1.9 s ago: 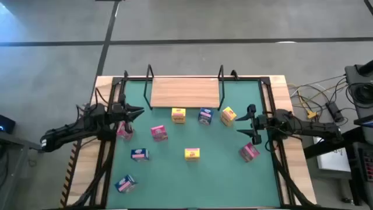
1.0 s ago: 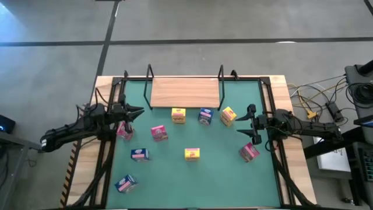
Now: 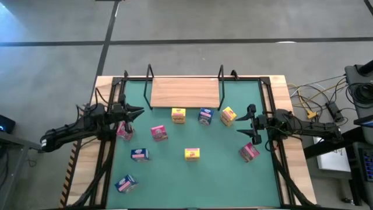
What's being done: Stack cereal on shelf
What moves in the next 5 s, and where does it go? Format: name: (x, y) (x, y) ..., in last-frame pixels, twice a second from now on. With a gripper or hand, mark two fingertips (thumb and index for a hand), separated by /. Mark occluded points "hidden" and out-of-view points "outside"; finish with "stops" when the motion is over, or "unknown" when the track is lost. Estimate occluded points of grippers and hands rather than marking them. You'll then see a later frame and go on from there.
robot's left gripper: (144, 109)/(145, 110) (144, 109)/(145, 110) (144, 109)/(145, 110) (144, 109)/(145, 110) (137, 98)/(137, 99) (137, 98)/(137, 99) (135, 93)/(135, 94) stops
robot's right gripper: (235, 131)/(233, 123) (235, 131)/(233, 123) (235, 131)/(233, 123) (235, 131)/(233, 123) (235, 126)/(234, 119) (237, 114)/(237, 108) (226, 109)/(227, 102) (212, 112)/(215, 106) (230, 121)/(237, 116) (226, 117)/(232, 112) (225, 119)/(233, 111)

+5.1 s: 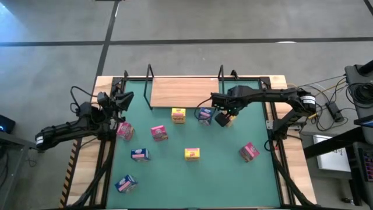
yellow cereal box: (228, 116) (230, 115) (221, 112) (197, 101) (184, 86) (186, 81) stops
hand on the right: outside outside outside outside outside (209, 209)/(212, 200) (209, 208)/(211, 195) (209, 207)/(210, 193) (210, 206)/(209, 190) outside outside
robot's left gripper: (134, 93)/(134, 94) (134, 93)/(134, 94) (134, 93)/(135, 94) (133, 92)/(133, 93) (132, 92)/(132, 93) (133, 92)/(133, 93) (133, 92)/(133, 94) (133, 92)/(133, 93) (133, 92)/(133, 93) (136, 93)/(136, 94) (141, 97)/(141, 98)
robot's right gripper: (224, 119)/(232, 111) (227, 117)/(230, 114) (229, 114)/(231, 112) (199, 95)/(200, 92) (190, 85)/(190, 82) (190, 82)/(190, 78) (188, 83)/(189, 75) (186, 81)/(187, 73) (188, 79)/(188, 71) (189, 89)/(190, 82) (192, 116)/(191, 108)

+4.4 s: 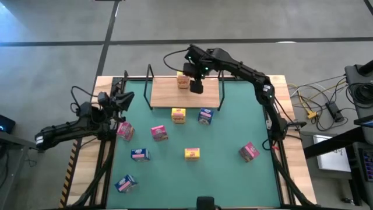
robot's left gripper: (134, 93)/(135, 94) (140, 97)/(140, 98) (150, 96)/(150, 97) (177, 98)/(177, 99) (184, 93)/(184, 94) (188, 87)/(189, 88) (186, 81)/(187, 82) (185, 83)/(185, 84) (188, 94)/(188, 95) (176, 110)/(176, 111) (167, 109)/(167, 110)
robot's right gripper: (190, 86)/(191, 78) (190, 111)/(189, 104) (203, 125)/(201, 117) (219, 128)/(217, 120) (224, 130)/(222, 122) (224, 130)/(222, 122) (223, 128)/(221, 120) (223, 128)/(221, 120) (221, 119)/(221, 112) (216, 114)/(217, 107) (210, 108)/(213, 101)

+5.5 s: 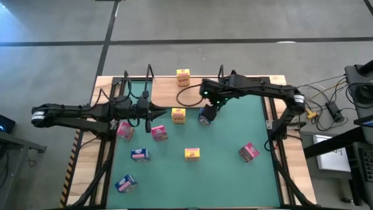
blue cereal box: (205, 116) (205, 116) (205, 116) hidden hidden hidden (210, 77) stops
hand on the right: outside outside outside outside outside outside (237, 204)/(240, 195) (235, 200)/(238, 191) (238, 200)/(240, 189) (242, 208)/(245, 201) outside
robot's right gripper: (207, 110)/(211, 102) (205, 119)/(208, 108) (203, 117)/(205, 111) (202, 116)/(203, 112) (198, 99)/(199, 96) (206, 78)/(206, 75) (209, 76)/(209, 74) (208, 77)/(208, 74) (208, 77)/(208, 71) (209, 73)/(210, 67) (205, 97)/(205, 90)

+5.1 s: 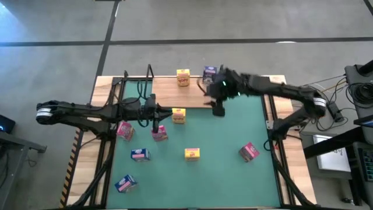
robot's left gripper: (173, 112)/(174, 113) (183, 101)/(183, 102) (185, 88)/(185, 89) (182, 81)/(182, 82) (181, 79)/(182, 80) (185, 77)/(185, 78) (187, 77)/(187, 78) (182, 79)/(183, 80) (183, 100)/(184, 102) (178, 132)/(178, 134) (169, 127)/(169, 128)
robot's right gripper: (204, 104)/(203, 97) (203, 120)/(203, 112) (205, 124)/(204, 116) (205, 124)/(204, 116) (205, 124)/(204, 116) (205, 124)/(204, 116) (205, 124)/(204, 116) (206, 124)/(205, 117) (205, 124)/(204, 116) (204, 122)/(203, 115) (204, 98)/(206, 93)

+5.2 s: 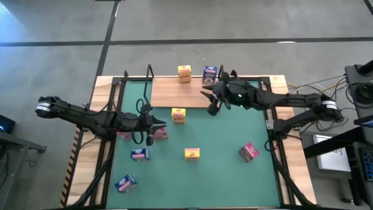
robot's left gripper: (167, 124)/(167, 125) (166, 124)/(166, 125) (166, 124)/(166, 125) (165, 124)/(166, 126) (162, 122)/(164, 129) (166, 120)/(168, 130) (177, 109)/(178, 120) (181, 108)/(181, 118) (181, 111)/(181, 121) (181, 113)/(181, 119) (184, 109)/(184, 115)
robot's right gripper: (200, 91)/(201, 87) (186, 75)/(186, 75) (178, 72)/(178, 72) (177, 76)/(177, 76) (188, 92)/(188, 92) (197, 108)/(197, 108) (200, 113)/(200, 113) (203, 117)/(203, 117) (203, 122)/(203, 122) (204, 123)/(204, 123) (204, 127)/(204, 127)

